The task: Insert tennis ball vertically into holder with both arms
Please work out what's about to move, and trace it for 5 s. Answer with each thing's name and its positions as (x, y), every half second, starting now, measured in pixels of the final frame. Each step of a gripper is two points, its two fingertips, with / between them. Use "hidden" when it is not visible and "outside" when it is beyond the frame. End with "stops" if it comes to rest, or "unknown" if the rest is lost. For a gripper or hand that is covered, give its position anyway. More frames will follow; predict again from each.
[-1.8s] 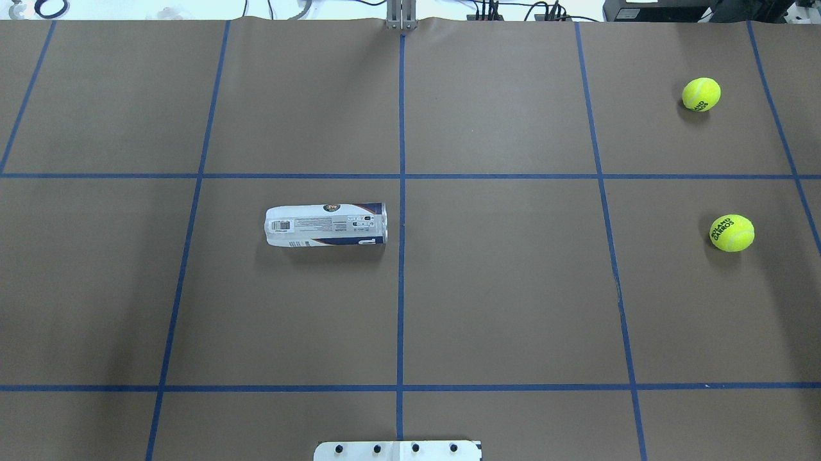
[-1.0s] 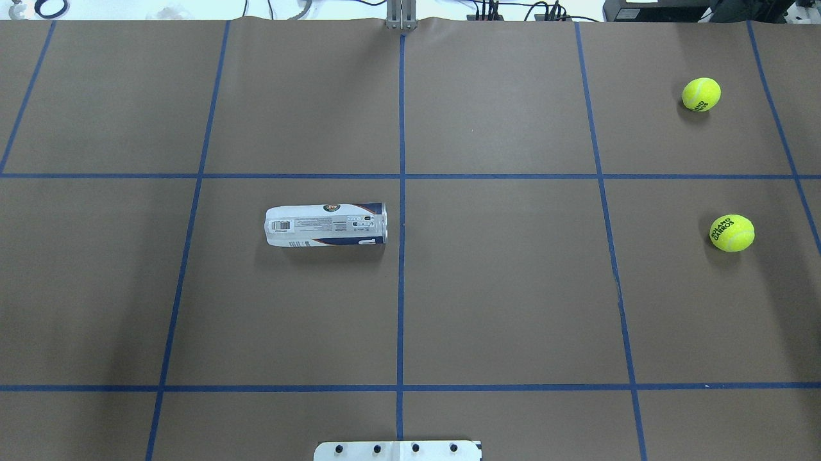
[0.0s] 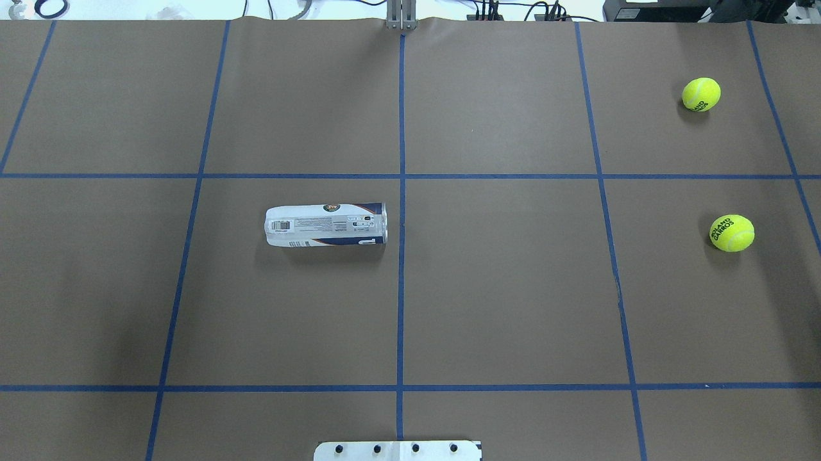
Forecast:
robot's left gripper: outside outside outside/(15, 83) (142, 28)/(162, 77) (261, 93)/(275, 142) (316, 133)/(323, 183) (355, 157)/(361, 206) (367, 171)/(372, 219) (371, 184)/(374, 231) (374, 192)/(377, 238) (371, 196)/(374, 241)

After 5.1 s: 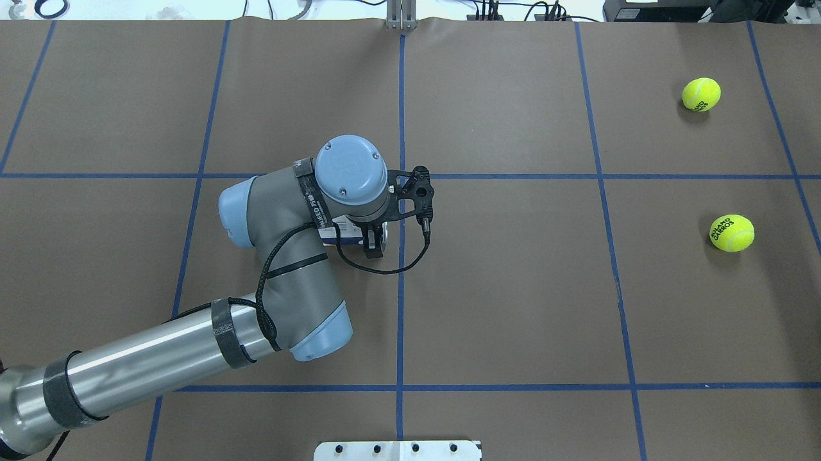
tennis ball can: (326, 225) (327, 224) (329, 222) (353, 208) (376, 194) (425, 181) (474, 165) (481, 129) (443, 106) (410, 113) (400, 128)
robot's left gripper: (370, 196)/(373, 242) (372, 198)/(374, 243) (375, 197)/(378, 239) (378, 195)/(380, 232) (415, 169)/(419, 209) (470, 139)/(481, 185) (513, 112)/(535, 160) (501, 75)/(527, 124) (436, 51)/(470, 90) (391, 63)/(426, 88) (377, 92)/(411, 115)

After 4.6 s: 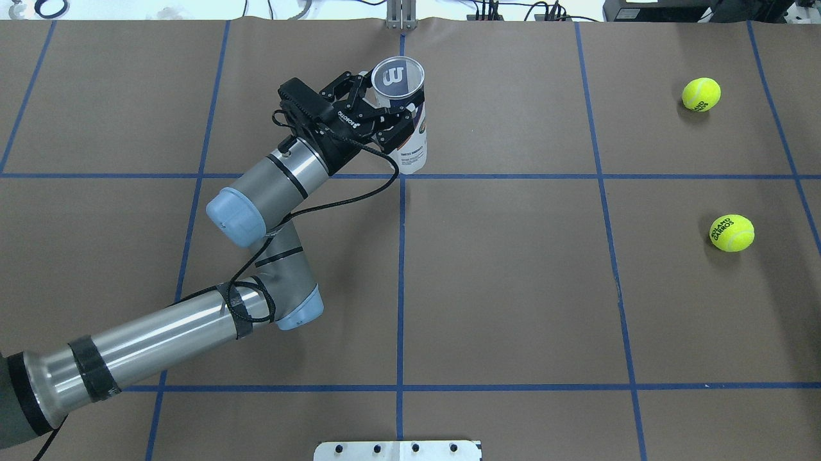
tennis ball can: (402, 117) (400, 133) (397, 149) (398, 159) (405, 165) (406, 167) (404, 165) stops
robot's left gripper: (385, 71)/(419, 95) (379, 98)/(412, 123) (381, 107)/(415, 134) (383, 110)/(418, 138) (397, 130)/(431, 162) (397, 132)/(431, 164) (396, 129)/(430, 164) (391, 122)/(427, 158) stops
robot's right gripper: outside outside outside outside outside outside (792, 198)/outside (766, 204)/(813, 207) (728, 214)/(775, 216) (716, 227)/(763, 227) (713, 235)/(758, 233)

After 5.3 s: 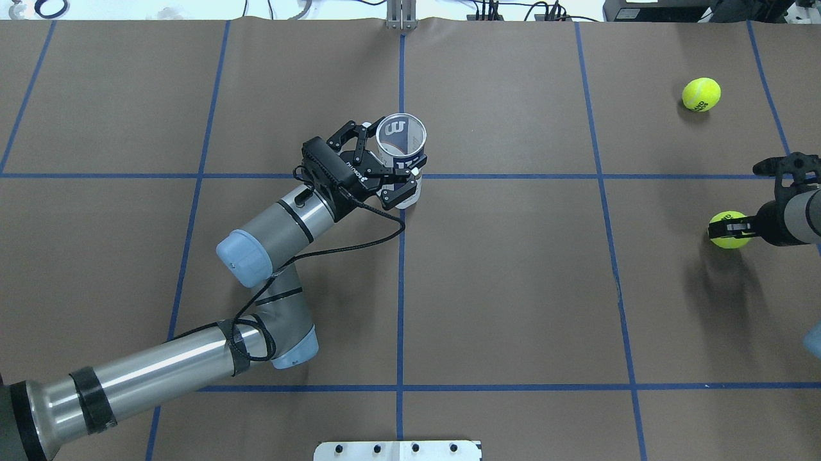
yellow tennis ball: (730, 229) (654, 187) (577, 145) (486, 120) (432, 105) (414, 118) (406, 137) (401, 168) (400, 193) stops
robot's right gripper: (709, 231)/(742, 229) (649, 189)/(681, 189) (560, 137)/(591, 146) (464, 111)/(499, 128) (408, 93)/(447, 113) (389, 105)/(428, 123) (385, 112)/(425, 130) (376, 108)/(432, 131) (382, 106)/(438, 128) (459, 84)/(513, 98) (574, 84)/(624, 86)

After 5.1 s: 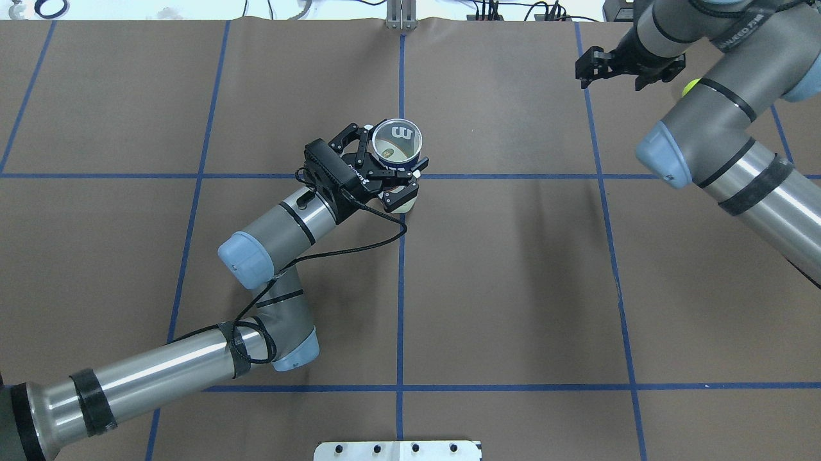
yellow tennis ball: (700, 95) (700, 95) (700, 95) (700, 95) (702, 93) (688, 76) (629, 56) (533, 57) (467, 80) (427, 105) (413, 121)
robot's right gripper: (585, 84)/(634, 85) (668, 82)/(713, 77) (689, 88)/(732, 82) (683, 97)/(726, 90) (686, 108)/(726, 101) (674, 93)/(703, 89) (605, 67)/(632, 72) (512, 66)/(540, 79) (443, 96)/(479, 99) (405, 129)/(443, 125) (396, 144)/(434, 135)

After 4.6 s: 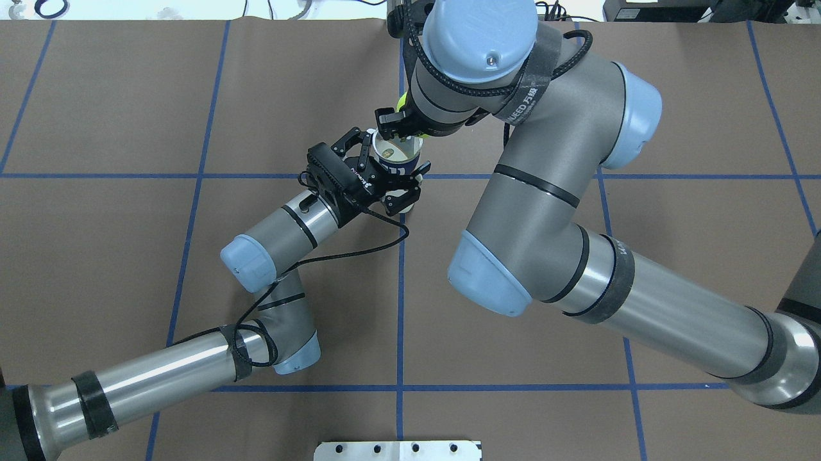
yellow tennis ball: (417, 113) (411, 124) (406, 135) (401, 149) (399, 168) stops
robot's left gripper: (392, 127)/(428, 162) (391, 127)/(428, 162) (392, 127)/(428, 162) (392, 127)/(428, 162) (392, 127)/(428, 162) (393, 122)/(429, 157) (396, 105)/(435, 142) (358, 78)/(397, 116) (282, 56)/(318, 96) (193, 13)/(227, 56) outside/(125, 18)
robot's right gripper: (403, 134)/(441, 128) (392, 147)/(430, 137) (386, 149)/(425, 140) (376, 149)/(430, 135) (372, 148)/(431, 133) (395, 124)/(455, 110) (522, 64)/(579, 48) (682, 58)/(733, 41) outside outside outside

